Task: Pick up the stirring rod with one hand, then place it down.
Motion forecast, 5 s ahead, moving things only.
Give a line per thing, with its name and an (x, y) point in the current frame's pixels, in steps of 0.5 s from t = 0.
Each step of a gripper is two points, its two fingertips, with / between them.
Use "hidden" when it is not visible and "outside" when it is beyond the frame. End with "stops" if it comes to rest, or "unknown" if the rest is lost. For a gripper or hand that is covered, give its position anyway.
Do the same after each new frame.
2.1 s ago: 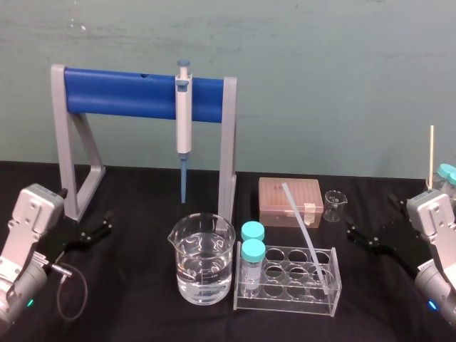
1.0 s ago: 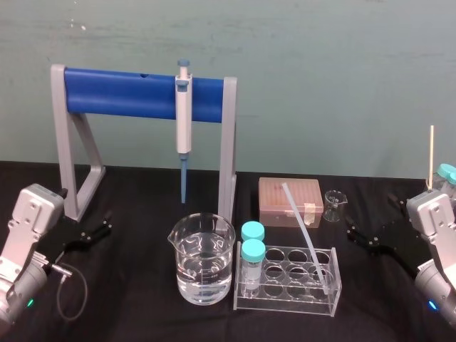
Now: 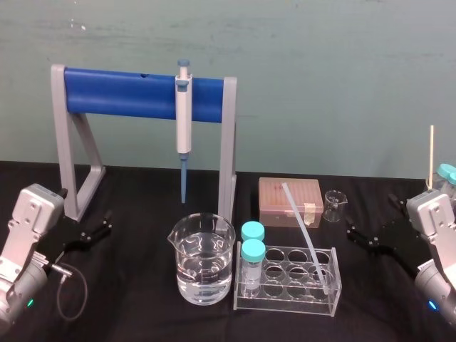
translucent white stirring rod: (306, 238) (306, 238) (306, 238) (306, 238) (306, 238) (306, 238) (307, 238) (308, 237) (310, 237) (311, 233) (313, 228)
robot's right gripper: (348, 216)/(387, 196) (355, 199)/(397, 180) (328, 188)/(369, 163) (285, 204)/(319, 176) (281, 202)/(312, 180) (275, 207)/(303, 186) (274, 208)/(303, 186) (276, 205)/(300, 188) (284, 201)/(294, 193) (290, 199)/(293, 197) (290, 199)/(293, 197)

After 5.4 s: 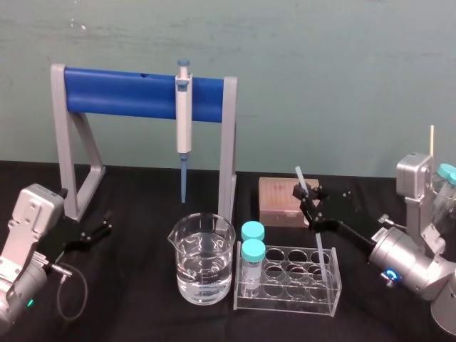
translucent white stirring rod: (314, 224) (319, 195) (330, 179) (353, 181) (355, 186) (357, 190) stops
robot's right gripper: (295, 187)/(297, 185) (298, 157)/(301, 155) (314, 134)/(318, 132) (341, 145)/(344, 143) (347, 153)/(351, 151) stops

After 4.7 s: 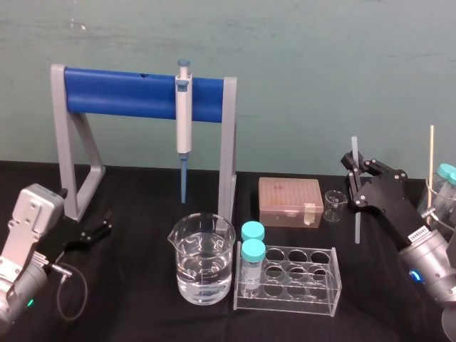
translucent white stirring rod: (357, 190) (357, 190) (353, 190) (348, 190) (323, 198) (313, 202) (315, 204) (313, 210) (313, 215) (313, 220) (312, 224)
robot's right gripper: (346, 153)/(350, 151) (346, 153)/(350, 151) (346, 153)/(350, 151) (338, 154)/(341, 151) (308, 163)/(311, 160) (298, 167)/(302, 165) (301, 169)/(305, 166) (299, 176)/(302, 173) (299, 180)/(302, 178) (299, 185)/(301, 182) (297, 189)/(300, 186)

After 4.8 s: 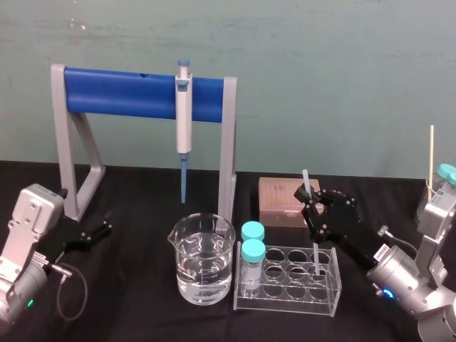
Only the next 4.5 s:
translucent white stirring rod: (313, 222) (311, 226) (313, 226) (310, 228) (306, 239) stops
robot's right gripper: (298, 187)/(301, 185) (296, 191)/(299, 188) (297, 190)/(300, 188) (294, 191)/(301, 185) (285, 196)/(306, 178) (282, 200)/(311, 176) (303, 173)/(338, 153) (344, 180)/(380, 172) (342, 202)/(377, 194) (342, 201)/(378, 193)

